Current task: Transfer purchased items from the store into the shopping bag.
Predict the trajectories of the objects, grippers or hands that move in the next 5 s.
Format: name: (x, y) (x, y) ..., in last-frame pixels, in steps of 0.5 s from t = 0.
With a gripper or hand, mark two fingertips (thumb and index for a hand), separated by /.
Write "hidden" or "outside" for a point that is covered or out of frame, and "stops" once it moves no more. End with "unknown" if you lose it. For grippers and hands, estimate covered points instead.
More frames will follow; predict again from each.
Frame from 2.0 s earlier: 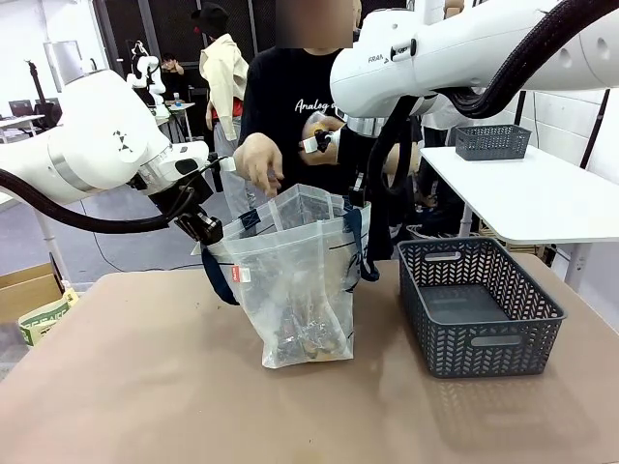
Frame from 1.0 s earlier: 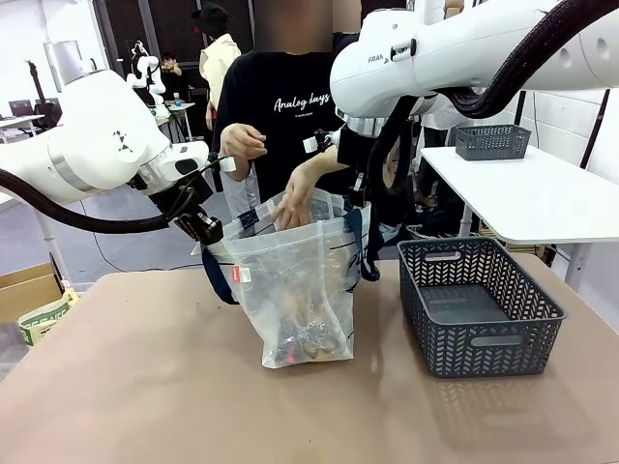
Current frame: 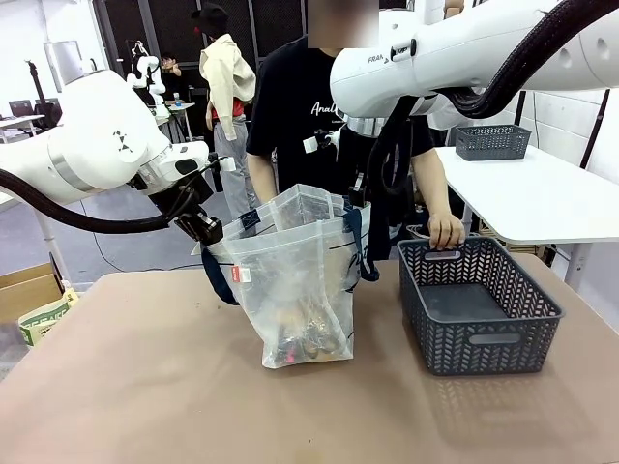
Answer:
dark gray plastic basket: (474, 304) (474, 304) (475, 304) (475, 304) (475, 304) (475, 304) (475, 304) (474, 284) (465, 243) (465, 208) (486, 186)
hand on the left: outside outside outside outside outside outside outside outside outside (397, 187)/(400, 209) (430, 175)/(438, 196)
hand on the right: (432, 238)/(433, 246) (424, 239)/(426, 248) (416, 240)/(419, 250) (408, 241)/(412, 252) (397, 246)/(402, 258) (411, 242)/(413, 258) (441, 231)/(440, 254) (437, 222)/(443, 239) (423, 195)/(429, 210) (419, 173)/(423, 185) (440, 157)/(443, 168)
robot's left gripper: (222, 257)/(222, 257) (222, 257)/(222, 257) (222, 257)/(222, 257) (222, 257)/(222, 257) (222, 257)/(222, 257) (222, 257)/(222, 257) (224, 256)/(223, 256) (224, 256)/(223, 256) (224, 256)/(223, 256) (225, 256)/(225, 255) (241, 245)/(241, 245)
robot's right gripper: (357, 220)/(357, 221) (357, 220)/(357, 221) (357, 220)/(357, 221) (357, 220)/(357, 221) (357, 220)/(357, 221) (357, 220)/(356, 221) (356, 221)/(356, 221) (356, 221)/(356, 221) (356, 221)/(356, 221) (356, 221)/(356, 221) (342, 215)/(342, 215)

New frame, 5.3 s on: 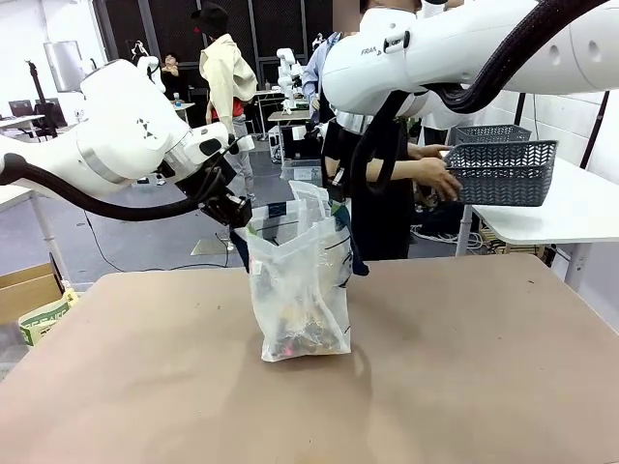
translucent shopping bag with blue handles: (300, 274) (294, 260) (293, 259) (294, 260) (293, 262) (293, 261) (294, 261) (295, 263) stops
dark gray plastic basket: (499, 173) (531, 164) (557, 170) (568, 178) stops
tape roll with red and white label: (291, 317) (279, 305) (278, 304) (278, 305) (279, 305) (279, 305) (280, 304) (281, 303) (282, 303) (285, 300) (288, 300)
yellow utility knife: (310, 321) (303, 308) (302, 307) (302, 308) (302, 308) (302, 308) (302, 307) hidden hidden hidden hidden
pink and black marker: (288, 343) (275, 329) (274, 328) (274, 328) (274, 328) (274, 327) (276, 326) (280, 326) (281, 326) (287, 324) (292, 324)
hand on the left: (450, 168)/(461, 188) (495, 164)/(512, 177) (529, 167)/(545, 180) (547, 172)/(562, 186) (534, 180)/(547, 194) (463, 217)/(462, 229) (425, 247)/(419, 257) (419, 253)/(412, 260) (427, 255)/(421, 263) (428, 254)/(419, 261) (432, 252)/(423, 259)
hand on the right: (452, 148)/(455, 159) (478, 148)/(476, 157) (502, 153)/(503, 160) (516, 156)/(518, 165) (517, 158)/(520, 167) outside outside outside outside (460, 137)/(458, 143) (478, 139)/(475, 140)
robot's left gripper: (252, 238)/(252, 238) (246, 218)/(245, 218) (246, 219)/(246, 219) (255, 217)/(254, 217) (255, 220)/(254, 221) (258, 219)/(258, 219) (274, 219)/(273, 219) (287, 220)/(286, 220) (286, 219)/(286, 219) (292, 213)/(291, 213) (294, 213)/(294, 214)
robot's right gripper: (336, 215)/(335, 216) (336, 210)/(335, 210) (334, 210)/(334, 210) (331, 210)/(330, 210) (325, 209)/(324, 209) (324, 209)/(323, 209) (312, 206)/(311, 205) (308, 206)/(307, 206) (309, 208)/(308, 208) (303, 206)/(302, 206) (303, 207)/(302, 206)

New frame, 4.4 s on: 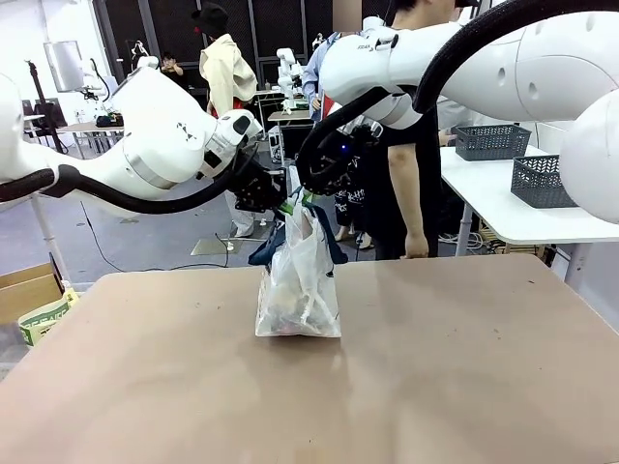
translucent shopping bag with blue handles: (298, 263) (299, 264) (299, 265) (298, 266) (298, 267) (298, 268) (298, 270) (298, 272) (298, 274) stops
dark gray plastic basket: (492, 142) (492, 142) (492, 145) (511, 152) (530, 158) stops
hand on the left: (427, 254)/(418, 261) (432, 252)/(423, 259) (432, 251)/(423, 259) (431, 252)/(421, 259) (429, 252)/(420, 260) (430, 252)/(421, 260) (431, 252)/(422, 260) (430, 253)/(421, 260) (427, 253)/(419, 261) (423, 253)/(414, 261) (411, 252)/(400, 258)
hand on the right: (456, 137)/(455, 143) (478, 138)/(474, 141) (481, 140)/(480, 134) (499, 146)/(499, 141) (517, 152)/(518, 147) (502, 152)/(503, 145) (479, 149)/(478, 142) outside outside outside outside
robot's left gripper: (291, 214)/(290, 214) (295, 213)/(294, 213) (294, 214)/(294, 214) (295, 219)/(294, 219) (294, 220)/(293, 220) (298, 214)/(288, 222) (305, 202)/(288, 217) (309, 200)/(293, 216) (317, 202)/(295, 223) (326, 218)/(302, 235) (321, 226)/(304, 235)

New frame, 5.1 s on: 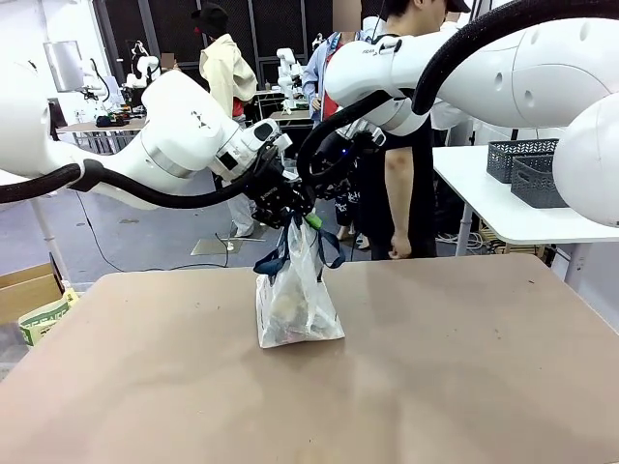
translucent shopping bag with blue handles: (298, 277) (299, 277) (299, 276) (299, 275) (299, 275) (299, 275) (299, 275) (299, 275) (297, 275) (287, 270) (287, 270)
tape roll with red and white label: (283, 305) (285, 305) (285, 305) (285, 305) (285, 305) (285, 305) (285, 305) (285, 305) (284, 307) (272, 307) (271, 308)
pink and black marker: (290, 333) (290, 333) (290, 333) (290, 333) (290, 333) (290, 333) (290, 333) (290, 333) (288, 333) (270, 331) (269, 331)
hand on the left: (409, 251)/(398, 257) (360, 228)/(362, 244) (358, 227)/(362, 244) (356, 227)/(362, 245) (355, 226)/(362, 246) (354, 226)/(362, 246) (357, 227)/(361, 246) (359, 236)/(366, 251) (387, 250)/(396, 259) (397, 255)/(409, 261) (400, 255)/(411, 261)
hand on the right: outside (351, 212)/(355, 223) (351, 214)/(355, 225) (350, 217)/(355, 227) (350, 219)/(355, 229) (349, 219)/(355, 230) (341, 223)/(349, 232) (348, 218)/(354, 230) outside outside outside
robot's left gripper: (320, 227)/(306, 234) (311, 229)/(310, 230) (310, 229)/(309, 230) (310, 229)/(309, 230) (310, 229)/(309, 230) (310, 229)/(309, 230) (310, 229)/(309, 230) (310, 229)/(309, 230) (306, 231)/(305, 232) (284, 226)/(282, 226) (286, 226)/(284, 226)
robot's right gripper: (303, 210)/(303, 209) (304, 209)/(303, 209) (303, 209)/(303, 208) (309, 208)/(299, 202) (336, 192)/(307, 175) (377, 179)/(346, 169) (412, 164)/(392, 170) (397, 155)/(379, 160) stops

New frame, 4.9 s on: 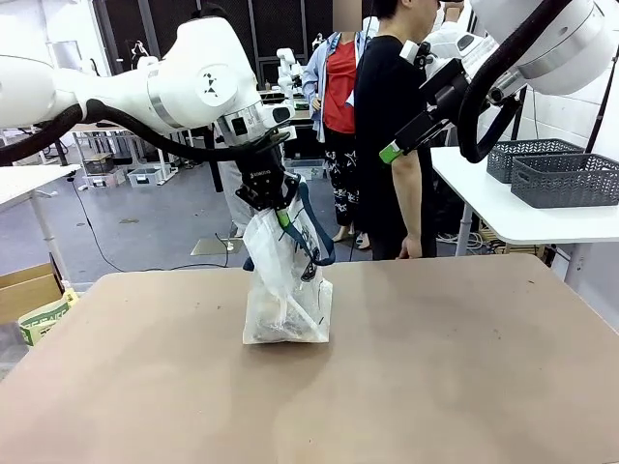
translucent shopping bag with blue handles: (287, 270) (288, 271) (273, 265) (251, 250) (208, 244) (153, 248) (98, 253) (73, 262) (73, 280) stops
tape roll with red and white label: (271, 307) (271, 308) (256, 304) (237, 288) (192, 283) (134, 290) (76, 298) (53, 306) (53, 324) stops
pink and black marker: (269, 331) (269, 332) (252, 327) (232, 311) hidden hidden hidden hidden hidden hidden hidden
hand on the left: (399, 255)/(411, 261) (402, 254)/(413, 261) (405, 254)/(415, 261) (407, 253)/(416, 261) (408, 253)/(418, 261) (409, 253)/(419, 260) (411, 253)/(420, 260) (409, 253)/(420, 260) (408, 253)/(418, 260) (409, 254)/(420, 261) (414, 254)/(424, 261)
robot's left gripper: (286, 226)/(284, 226) (287, 228)/(285, 228) (270, 222)/(269, 222) (245, 206)/(243, 206) (201, 170)/(199, 170) (137, 165)/(135, 164) (75, 194)/(73, 193) (41, 225)/(39, 224) (43, 243)/(41, 242) (54, 245)/(52, 245) (51, 247)/(49, 246)

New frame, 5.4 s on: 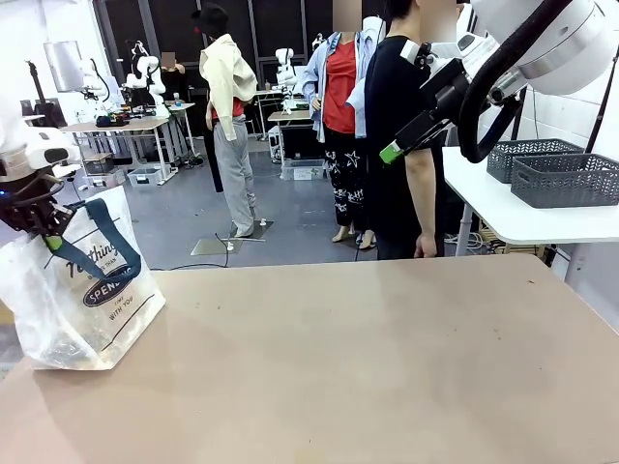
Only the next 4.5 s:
robot's left gripper: (55, 247)/(45, 246) (68, 241)/(35, 236) (74, 227)/(24, 219) (80, 218)/(31, 210) (99, 200)/(62, 197) (111, 180)/(98, 176) (113, 181)/(125, 168) (110, 184)/(123, 167) stops

